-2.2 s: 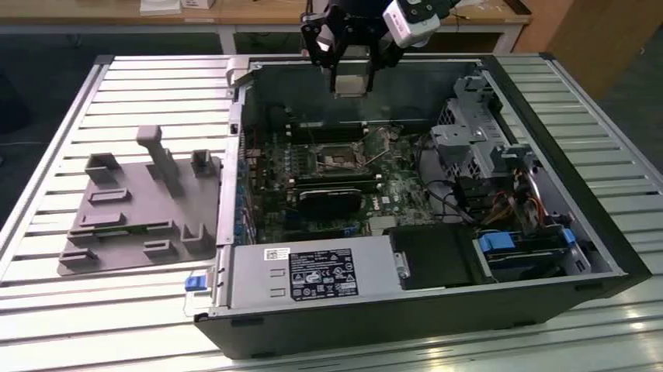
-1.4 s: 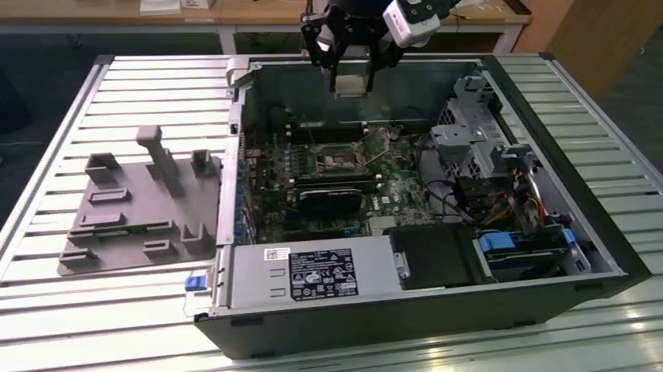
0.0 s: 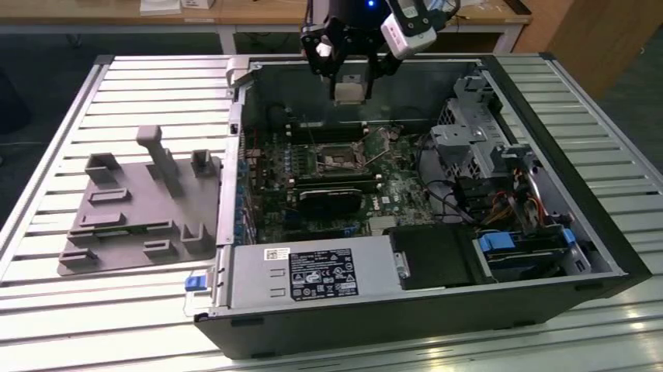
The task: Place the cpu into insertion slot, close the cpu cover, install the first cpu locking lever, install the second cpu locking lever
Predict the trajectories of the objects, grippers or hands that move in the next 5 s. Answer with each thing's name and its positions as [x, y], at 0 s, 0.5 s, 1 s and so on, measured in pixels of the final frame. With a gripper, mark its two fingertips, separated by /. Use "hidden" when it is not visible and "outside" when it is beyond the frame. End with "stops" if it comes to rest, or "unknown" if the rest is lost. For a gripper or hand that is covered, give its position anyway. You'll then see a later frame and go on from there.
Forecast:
silver CPU chip: [349, 93] [349, 96] [349, 99] [349, 101] [349, 104] [349, 107] [349, 109] [349, 112] [349, 113] stops
gripper: [363, 104]/[334, 104] [362, 106]/[334, 106] [362, 108]/[333, 108] [362, 111]/[333, 110] [362, 113]/[334, 112] [362, 115]/[334, 114] [362, 118]/[334, 115] [363, 122]/[336, 117] [363, 124]/[337, 117] stops

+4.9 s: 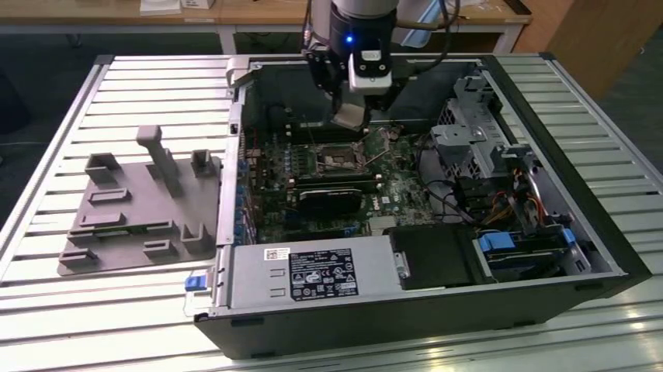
silver CPU chip: [349, 117] [349, 118] [349, 121] [349, 123] [349, 125] [349, 127] [349, 129] [349, 131] [349, 133] stops
gripper: [364, 128]/[339, 119] [364, 131]/[340, 120] [364, 133]/[341, 121] [364, 135]/[343, 121] [364, 137]/[344, 123] [363, 140]/[346, 124] [363, 142]/[347, 126] [362, 145]/[349, 127] [361, 147]/[350, 129] [360, 150]/[351, 131] [359, 152]/[352, 133]

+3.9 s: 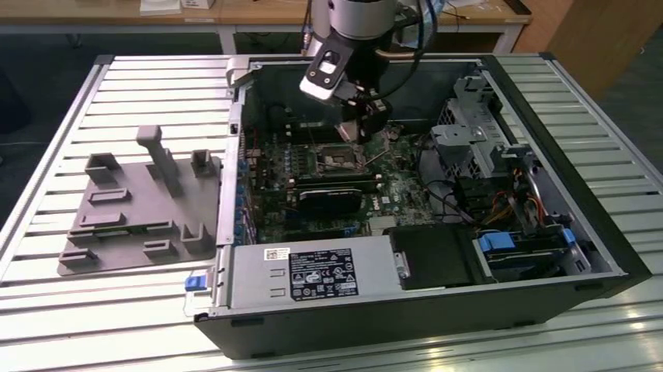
silver CPU chip: [349, 132] [349, 134] [349, 136] [349, 138] [349, 140] [348, 142] [347, 144] [346, 146] [345, 148] stops
gripper: [362, 147]/[350, 128] [361, 149]/[351, 130] [360, 152]/[352, 132] [358, 154]/[352, 134] [356, 156]/[352, 136] [352, 158]/[349, 138] [351, 160]/[348, 141] [350, 162]/[346, 143] [347, 164]/[344, 145] stops

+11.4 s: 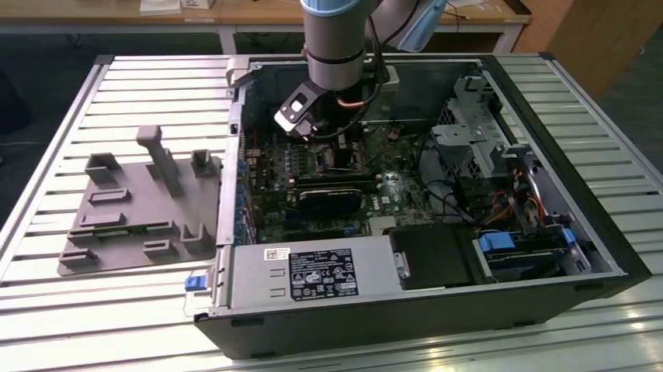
gripper: [340, 171]/[337, 153] [340, 171]/[337, 153] [340, 171]/[337, 153] [340, 172]/[337, 151] [340, 172]/[337, 151] [340, 170]/[337, 149] [341, 168]/[337, 147] [341, 168]/[337, 146] [340, 165]/[338, 150] [340, 161]/[338, 154] [339, 158]/[339, 157]

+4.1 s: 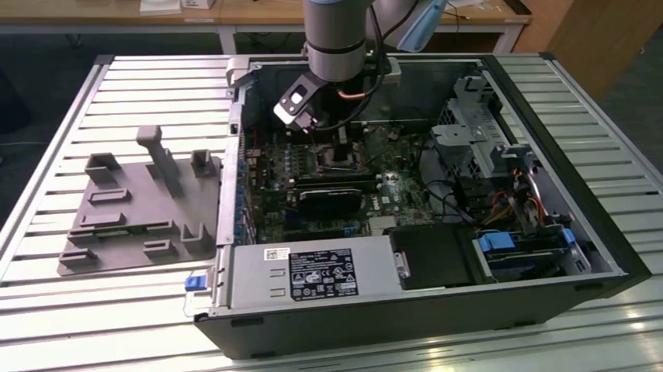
gripper: [340, 165]/[338, 150] [339, 161]/[339, 155] [339, 158]/[339, 157] [339, 157]/[339, 157] [339, 155]/[339, 155] [340, 152]/[340, 151] [340, 148]/[340, 148] stops

